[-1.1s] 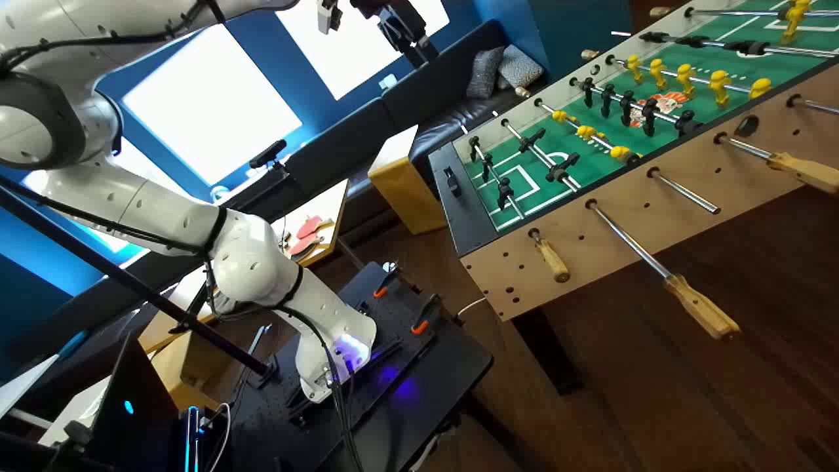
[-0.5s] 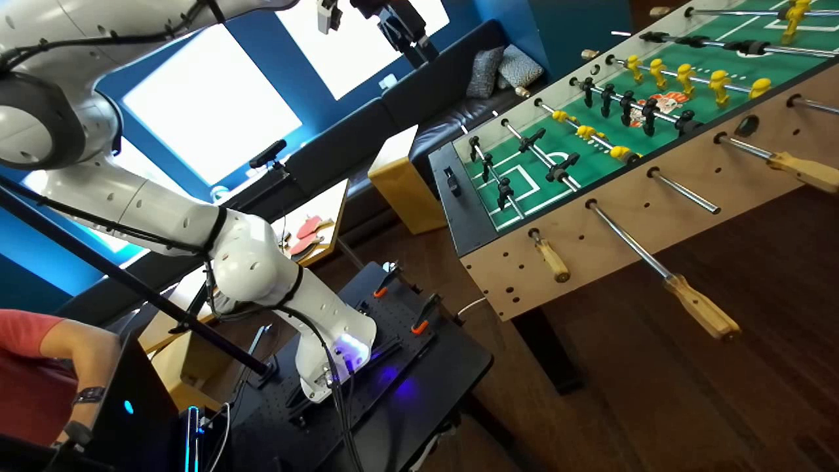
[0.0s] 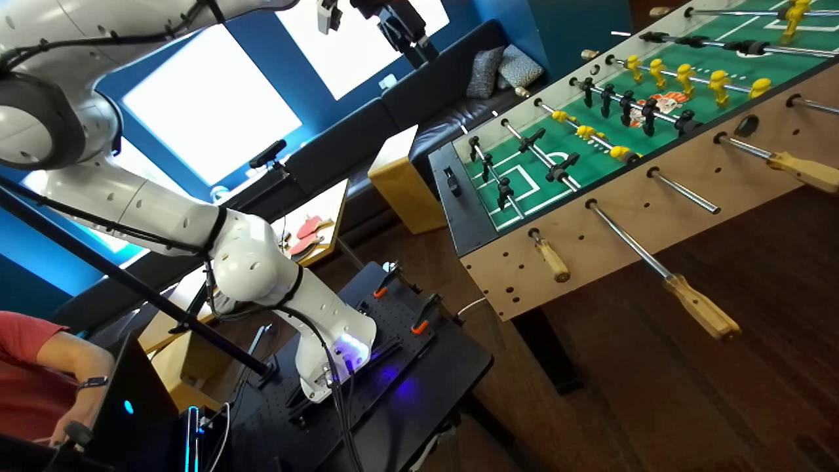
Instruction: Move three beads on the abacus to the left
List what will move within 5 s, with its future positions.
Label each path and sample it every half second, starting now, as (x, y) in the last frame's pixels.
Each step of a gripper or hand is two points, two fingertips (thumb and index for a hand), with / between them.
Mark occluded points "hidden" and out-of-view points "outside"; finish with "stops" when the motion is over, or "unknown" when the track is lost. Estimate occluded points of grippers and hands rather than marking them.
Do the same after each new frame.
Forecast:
human hand on the left: (39, 442)/(52, 452) (10, 395)/(24, 408) (54, 362)/(80, 363) (77, 368)/(104, 363) (47, 391)/(72, 385) (34, 408)/(57, 409) (59, 402)/(81, 402) (83, 406)/(103, 405) (94, 408)/(112, 410) (101, 411)/(118, 414) (106, 414)/(123, 417)
gripper: (436, 56)/(421, 64) (436, 56)/(421, 64) (430, 65)/(417, 71) (411, 121)/(404, 119) (411, 151)/(403, 142) (413, 150)/(405, 141) (408, 165)/(401, 154) (414, 177)/(410, 170) (426, 180)/(425, 180) (434, 181)/(434, 181) (443, 182)/(443, 182)

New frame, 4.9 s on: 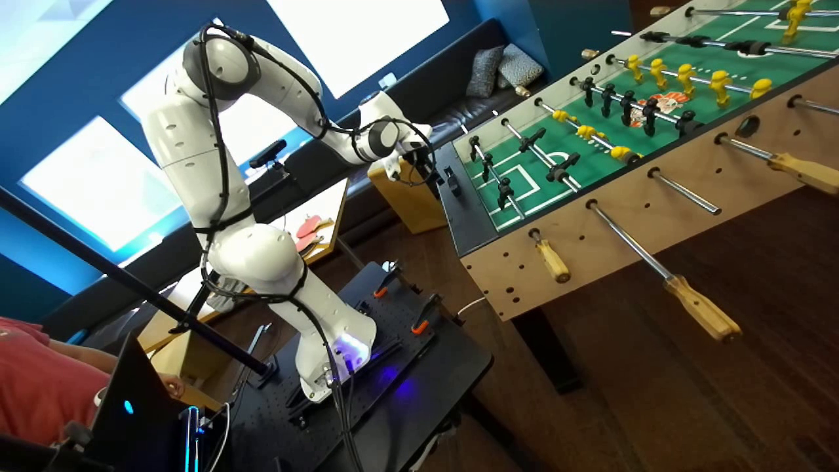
human hand on the left: (106, 414)/(123, 417) outside outside outside outside (99, 398)/(118, 399) (107, 403)/(125, 404) outside outside outside outside
gripper: (442, 182)/(442, 182) (447, 182)/(447, 182) (446, 182)/(446, 181) (448, 174)/(448, 174) (453, 167)/(453, 167) (446, 167)/(446, 166) (441, 176)/(441, 176) stops

